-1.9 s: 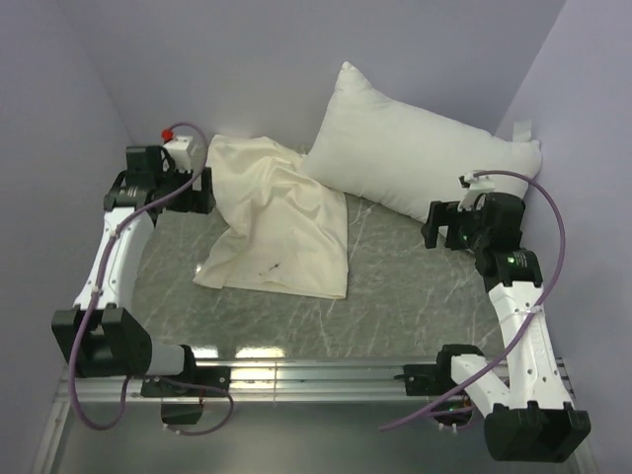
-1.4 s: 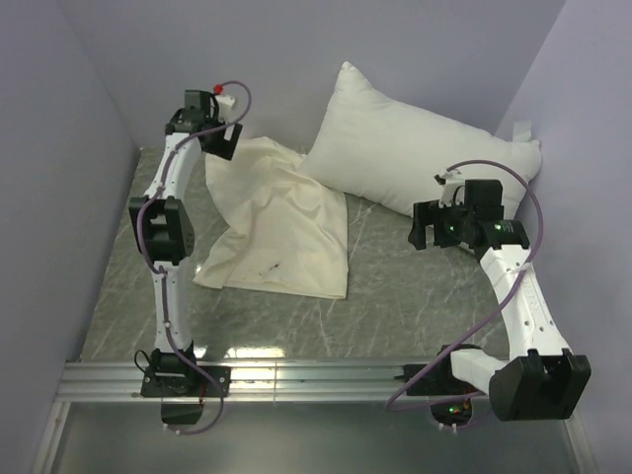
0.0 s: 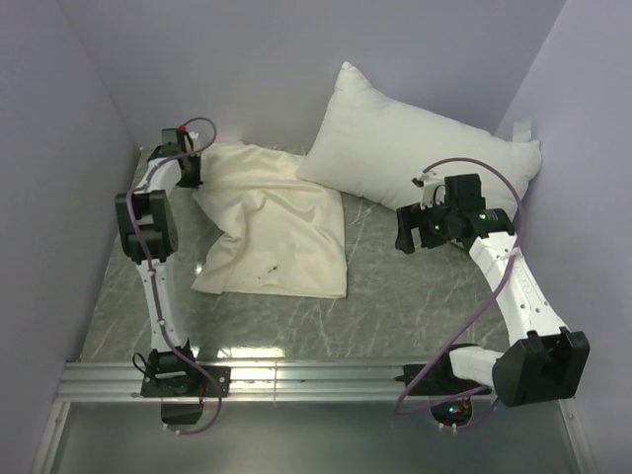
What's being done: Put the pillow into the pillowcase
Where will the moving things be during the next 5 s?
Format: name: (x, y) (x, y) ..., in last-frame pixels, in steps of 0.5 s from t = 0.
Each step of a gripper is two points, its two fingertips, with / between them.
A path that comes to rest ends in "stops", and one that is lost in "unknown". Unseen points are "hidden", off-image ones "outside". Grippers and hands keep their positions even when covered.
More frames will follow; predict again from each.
white pillow: (420, 161) (420, 161) (420, 161) (420, 161) (420, 161) (420, 161) (420, 161) (420, 161) (421, 162) (405, 186) (394, 221)
cream pillowcase: (273, 224) (218, 243) (215, 243) (213, 244) (207, 235) (197, 216) stops
robot's left gripper: (196, 187)/(196, 187) (108, 256)/(140, 253) (151, 171)/(180, 180) (202, 195)/(216, 199) (202, 195)/(202, 195) (140, 181)/(162, 176) (171, 176)/(194, 172) (185, 190)/(205, 185) (175, 190)/(200, 189) (171, 196)/(198, 198) (196, 213)/(220, 218)
robot's right gripper: (396, 245)/(424, 236) (386, 240)/(412, 230) (384, 239)/(410, 229) (385, 239)/(410, 229) (385, 239)/(411, 229) (386, 239)/(411, 229) (373, 204)/(399, 186) (351, 194)/(367, 173) (366, 181)/(366, 181) (387, 185)/(387, 185) (391, 262)/(409, 232)

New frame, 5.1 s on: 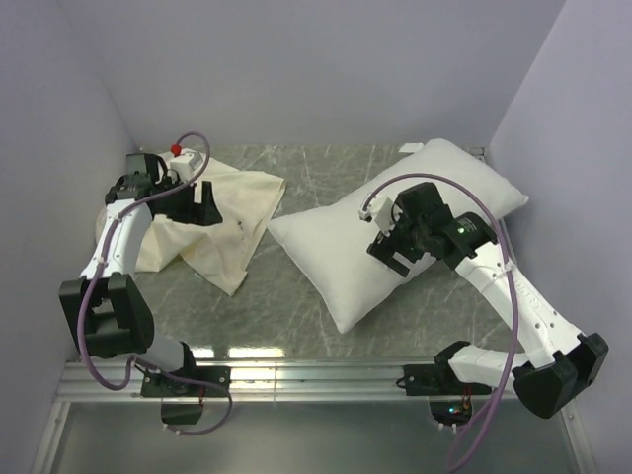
white pillow: (393, 226) (396, 227) (399, 228) (402, 228) (405, 226) (404, 226) (401, 226) (398, 227) (395, 224) (381, 225) (367, 220)
robot's left gripper: (198, 215)/(221, 219) (201, 220)/(227, 222) (215, 212)/(237, 216) (242, 220)/(261, 228) (243, 221)/(256, 227) (251, 219)/(251, 219) (250, 205)/(250, 205) (251, 205)/(251, 205) (248, 194)/(248, 194) (251, 190)/(251, 190) (251, 199)/(251, 199)
robot's right gripper: (391, 262)/(408, 231) (375, 256)/(383, 218) (365, 263)/(364, 253) (374, 251)/(374, 251) (376, 251)/(376, 251) (374, 251)/(374, 251) (364, 263)/(368, 229) (348, 259)/(349, 226) (329, 238)/(329, 238) (312, 226)/(312, 226) (292, 212)/(292, 212)

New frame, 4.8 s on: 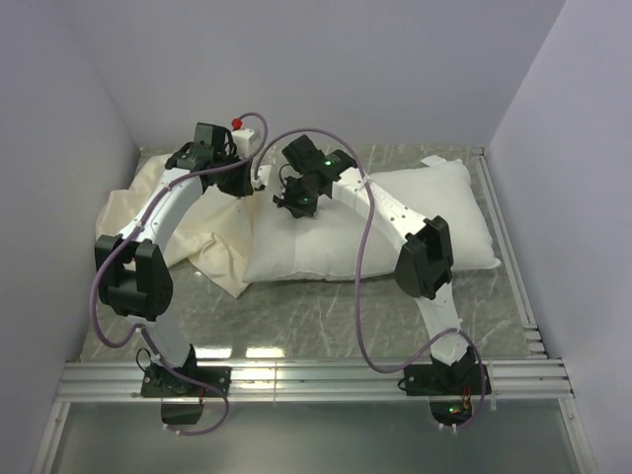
white pillow: (369, 223) (365, 217) (359, 214) (360, 215) (360, 217) (359, 219) (358, 219) (348, 207) (344, 199) stops
cream pillowcase: (194, 215) (193, 214) (192, 213) (192, 213) (192, 213) (191, 213) (191, 213) (191, 208) (190, 204) stops
robot's left gripper: (253, 192)/(253, 192) (244, 198)/(249, 201) (218, 213)/(240, 214) (230, 189)/(250, 189) (243, 177)/(261, 175) (251, 177)/(260, 176) (259, 174)/(259, 174) (261, 173)/(261, 173) (246, 186)/(254, 184) (212, 216)/(222, 213) (228, 223)/(233, 218)
robot's right gripper: (295, 216)/(295, 216) (295, 204)/(295, 204) (294, 198)/(294, 198) (294, 200)/(294, 200) (292, 204)/(292, 204) (290, 209)/(290, 209) (289, 214)/(289, 214) (282, 208)/(282, 208) (278, 186)/(278, 186) (281, 176)/(281, 176) (282, 176)/(282, 176)

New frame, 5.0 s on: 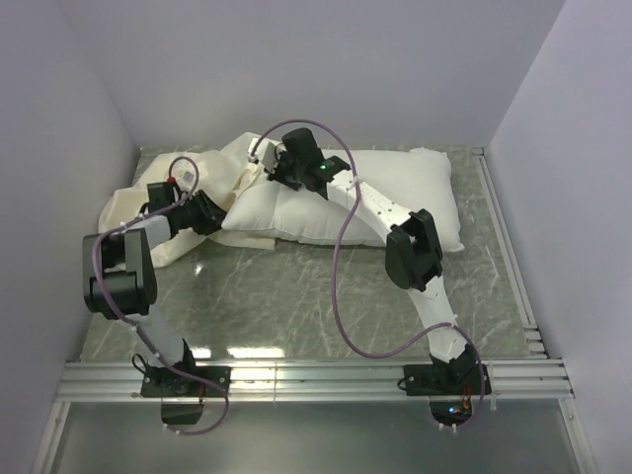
white pillow: (345, 197) (345, 197) (346, 196) (346, 196) (347, 195) (348, 195) (350, 194) (353, 194) (352, 194) (353, 194) (358, 195)
robot's left gripper: (230, 223)/(235, 218) (239, 220)/(243, 214) (245, 216)/(249, 211) (247, 208)/(247, 208) (227, 212)/(227, 212) (220, 208)/(220, 208) (260, 187)/(260, 187) (271, 202)/(271, 202) (281, 211)/(281, 211) (281, 221)/(281, 221) (280, 220)/(280, 220)
robot's right gripper: (282, 176)/(282, 176) (284, 175)/(284, 175) (285, 175)/(285, 175) (285, 175)/(285, 175) (286, 174)/(286, 174) (287, 173)/(287, 173) (287, 174)/(287, 174) (293, 170)/(293, 170) (290, 173)/(290, 173) (295, 182)/(303, 170) (357, 177)/(373, 162)

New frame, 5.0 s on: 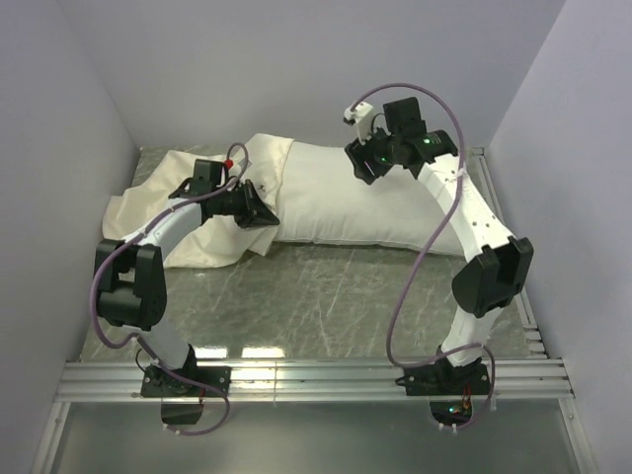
white pillow: (357, 195) (359, 196) (341, 200) (334, 200) (333, 201) (333, 201) (328, 203) (324, 208) (324, 211) (324, 213) (328, 217)
cream pillowcase: (201, 205) (202, 205) (202, 210) (202, 215) (202, 217) (202, 217) (201, 218) (198, 221) (196, 222) (197, 222) (204, 217)
robot's left gripper: (279, 222)/(279, 222) (287, 217)/(287, 217) (307, 220)/(308, 220) (238, 96)/(264, 99) (257, 153)/(280, 156) (261, 146)/(283, 150) (256, 135)/(283, 137) (254, 141)/(276, 143) (251, 147)/(273, 150) (259, 156)/(265, 158) (286, 155)/(286, 155)
robot's right gripper: (354, 175)/(368, 161) (419, 194)/(445, 185) (378, 218)/(398, 206) (383, 215)/(403, 201) (384, 211)/(404, 195) (368, 142)/(392, 122) (324, 191)/(333, 177) (322, 197)/(322, 197) stops

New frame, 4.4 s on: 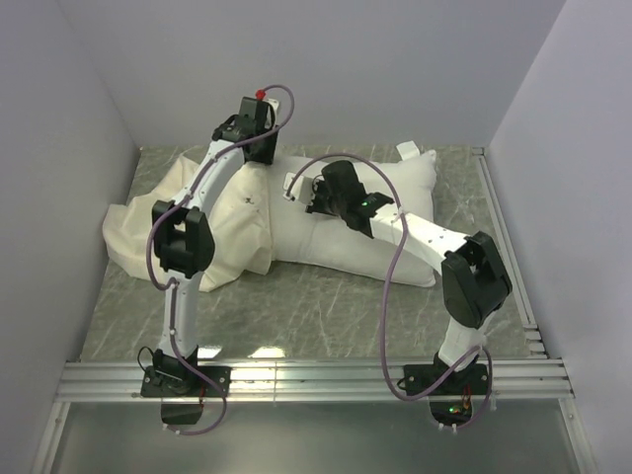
white pillow: (323, 212) (328, 217) (332, 221) (334, 223) (332, 222) (331, 223) (332, 226) (333, 222) (330, 212) (328, 208) (328, 207)
cream pillowcase: (196, 223) (203, 217) (210, 212) (214, 208) (210, 210) (209, 210) (214, 209) (219, 205) (218, 199) stops
robot's left gripper: (256, 156)/(268, 159) (279, 155)/(279, 155) (310, 152)/(310, 152) (300, 148)/(300, 148) (282, 150)/(288, 151) (284, 145)/(284, 145) (320, 162)/(320, 162) (319, 153)/(330, 152) (240, 198)/(265, 205) (257, 253)/(276, 259) (277, 255)/(277, 255)
robot's right gripper: (321, 196)/(321, 196) (322, 197)/(322, 197) (332, 200)/(332, 200) (333, 203)/(333, 203) (330, 204)/(330, 204) (328, 204)/(328, 204) (328, 201)/(328, 201) (332, 198)/(332, 198) (334, 187)/(334, 187) (328, 178)/(328, 178) (326, 182)/(340, 177)

